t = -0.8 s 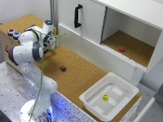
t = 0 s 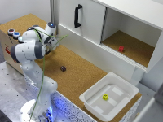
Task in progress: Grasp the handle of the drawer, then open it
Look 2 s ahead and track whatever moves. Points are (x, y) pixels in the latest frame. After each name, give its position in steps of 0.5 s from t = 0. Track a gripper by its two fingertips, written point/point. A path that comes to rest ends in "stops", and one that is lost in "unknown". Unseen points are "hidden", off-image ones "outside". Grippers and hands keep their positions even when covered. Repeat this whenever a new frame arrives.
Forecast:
gripper: (49, 48)/(44, 43) (48, 47)/(45, 43) (47, 46)/(46, 44) stops

